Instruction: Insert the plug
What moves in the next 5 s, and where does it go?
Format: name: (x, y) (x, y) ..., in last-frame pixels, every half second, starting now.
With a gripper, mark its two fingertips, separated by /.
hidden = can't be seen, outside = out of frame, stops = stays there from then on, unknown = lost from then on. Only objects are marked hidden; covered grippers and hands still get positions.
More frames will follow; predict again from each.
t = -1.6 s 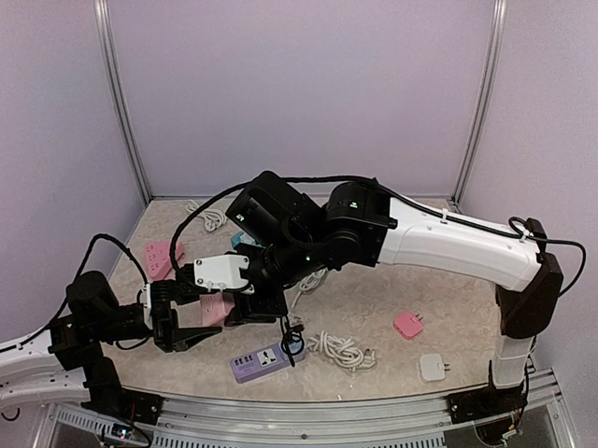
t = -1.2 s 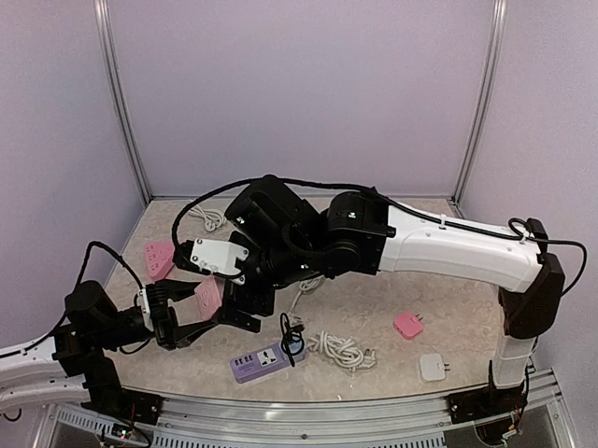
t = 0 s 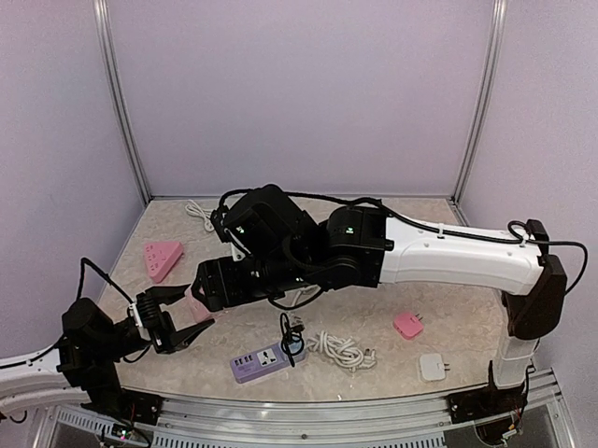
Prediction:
pink cube socket: (202, 301) (230, 323) (258, 344) (265, 353) (269, 355) (272, 356) (276, 354) stops
blue charger with black cable: (292, 341) (293, 342) (294, 343) (299, 349) (304, 352) (308, 351) (313, 349) (315, 347) (316, 346) (315, 344) (309, 341)
bundled white power cord: (342, 351) (342, 351) (342, 351) (342, 351) (343, 351) (347, 351) (351, 351) stops
robot's left gripper: (197, 286)/(210, 318) (197, 283)/(216, 334) (164, 257)/(190, 305) (139, 242)/(168, 279) (140, 243)/(168, 280) (142, 243)/(170, 280) (145, 244)/(173, 282) (149, 247)/(177, 286) (151, 249)/(178, 288) stops
robot's right gripper: (193, 292)/(229, 286) (206, 301)/(234, 297) (240, 338)/(268, 331) (248, 350)/(275, 342) (252, 350)/(279, 341) (254, 353)/(279, 343) (261, 352)/(286, 342) (261, 350)/(286, 341) (255, 349)/(288, 338) (250, 344)/(286, 333) (238, 335)/(270, 307)

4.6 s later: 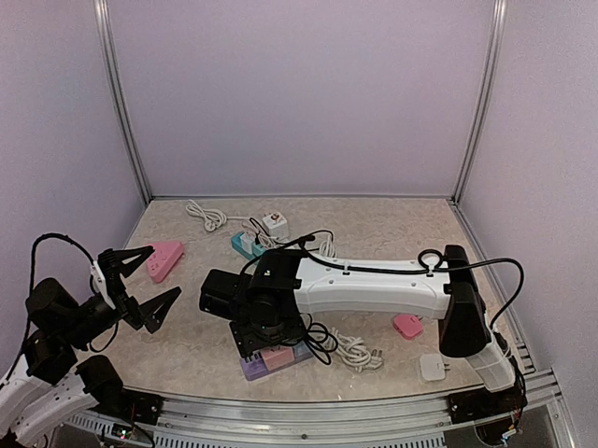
robot's left gripper: (152, 249)/(179, 288) (155, 252)/(180, 293) (144, 247)/(168, 272) (142, 248)/(167, 270) (142, 248)/(167, 269) stops
robot's right gripper: (250, 343)/(287, 331) (236, 339)/(264, 305) (253, 356)/(238, 314) (277, 363)/(258, 327) (276, 350)/(268, 335) (277, 356)/(270, 340) (250, 333)/(248, 316) (272, 339)/(272, 339) (270, 344)/(270, 331) (269, 365)/(260, 321) (283, 363)/(275, 331)

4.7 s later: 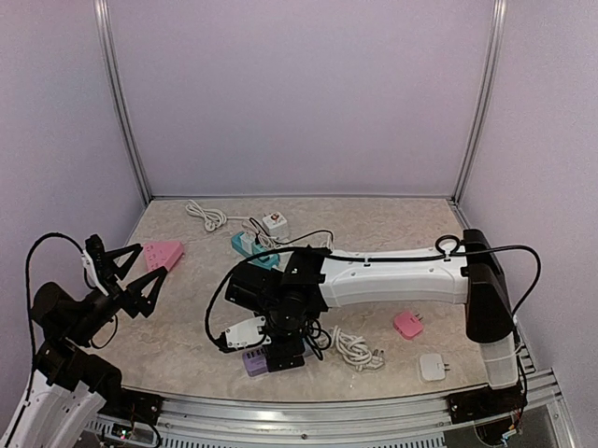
pink cube socket: (279, 349) (291, 346) (324, 312) (347, 293) stops
purple power strip: (279, 356) (289, 353) (322, 319) (345, 305) stops
blue charger with black cable: (312, 339) (332, 346) (364, 315) (383, 296) (380, 293) (377, 291) stops
bundled white power cord: (356, 350) (364, 351) (387, 344) (399, 335) stops
pink triangular power strip: (163, 259) (163, 259) (163, 259) (163, 259) (163, 259) (163, 259) (163, 259) (165, 263) (182, 290) (199, 318) (213, 342)
robot's left gripper: (139, 246)/(164, 268) (138, 246)/(163, 267) (137, 245)/(163, 266) (137, 245)/(162, 266) (129, 195)/(161, 208) (139, 223)/(164, 241) (137, 225)/(164, 225) (152, 247)/(167, 242) (184, 285)/(200, 283) (220, 288)/(239, 296) (188, 286)/(201, 301)
robot's right gripper: (277, 367)/(267, 328) (295, 359)/(289, 333) (328, 327)/(327, 303) (349, 314)/(352, 283) (323, 267)/(338, 230) (307, 254)/(328, 218) (287, 283)/(305, 244) (284, 289)/(303, 248) (274, 304)/(292, 261) (266, 315)/(287, 276) (364, 232)/(405, 227)

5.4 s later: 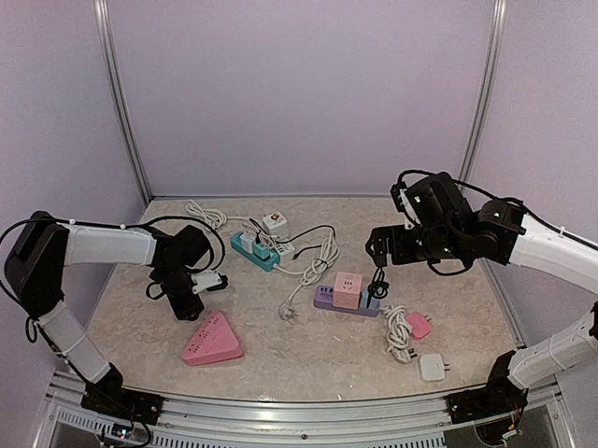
pink triangular power strip: (213, 342) (220, 349) (228, 357) stops
flat pink plug adapter: (418, 325) (418, 325) (418, 325) (418, 325) (418, 325) (415, 325) (414, 325) (414, 325) (413, 325) (413, 327) (391, 273)
robot's left gripper: (187, 303)/(195, 319) (236, 313)/(239, 332) (248, 288)/(252, 313) (216, 254)/(226, 280) (194, 238)/(208, 265) (195, 240)/(209, 267) (196, 241)/(210, 267) stops
robot's right gripper: (366, 247)/(406, 243) (378, 249)/(419, 249) (430, 275)/(464, 288) (420, 300)/(448, 323) (403, 307)/(433, 328) (393, 315)/(425, 335) (406, 309)/(438, 326) (405, 294)/(439, 313) (404, 305)/(423, 338) (403, 314)/(420, 343) (409, 313)/(422, 333)

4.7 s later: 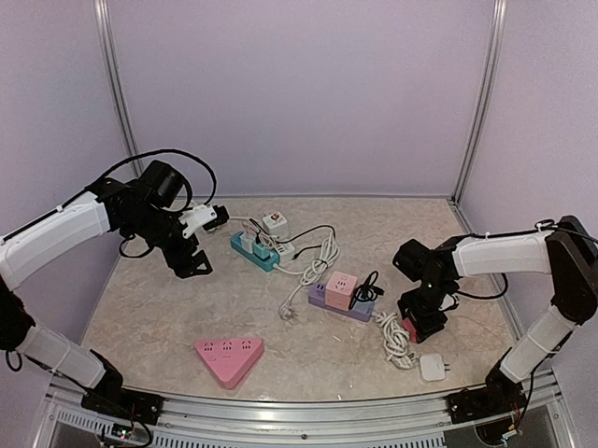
flat pink plug adapter: (415, 329) (375, 236) (336, 143) (300, 126) (316, 124) (318, 122) (293, 139) (238, 196) (206, 270) (202, 279) (203, 279)
robot's left gripper: (196, 246)/(210, 271) (193, 243)/(206, 268) (194, 138)/(207, 163) (231, 105)/(252, 153) (292, 128)/(310, 159) (301, 115)/(317, 140) (302, 133)/(308, 140) (221, 202)/(223, 209) (194, 273)/(194, 279) stops
robot's right gripper: (407, 320)/(419, 339) (408, 281)/(422, 302) (334, 130)/(349, 156) (285, 125)/(296, 149) (309, 112)/(314, 136) (306, 114)/(310, 139) (304, 123)/(310, 147) (338, 213)/(358, 199) (245, 271)/(249, 237) (212, 270)/(213, 249) (208, 277)/(208, 258)

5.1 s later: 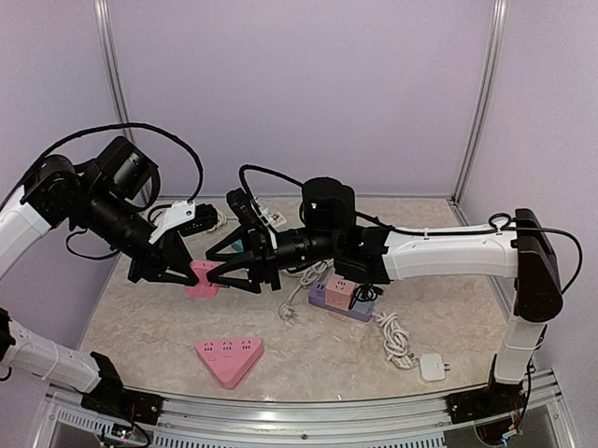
flat pink plug adapter: (203, 279) (203, 277) (197, 259) (192, 240) (191, 237) (191, 250) (190, 252) (188, 249) (203, 265) (223, 281) (244, 277)
robot's left gripper: (196, 275)/(196, 281) (196, 274)/(196, 280) (166, 231)/(169, 284) (189, 228)/(189, 258) (184, 236)/(184, 243) (185, 251)/(186, 258) (186, 261)/(186, 268) (174, 238)/(178, 283) (136, 253)/(151, 280) (174, 313)/(176, 337) (212, 327)/(201, 366)
robot's right gripper: (209, 278)/(208, 258) (209, 275)/(209, 272) (211, 258)/(212, 253) (206, 235)/(208, 229) (195, 255)/(202, 223) (200, 260)/(207, 222) (200, 269)/(202, 253) (195, 258)/(196, 252) (200, 249)/(203, 245) (235, 293)/(238, 289) (247, 275)/(250, 271)

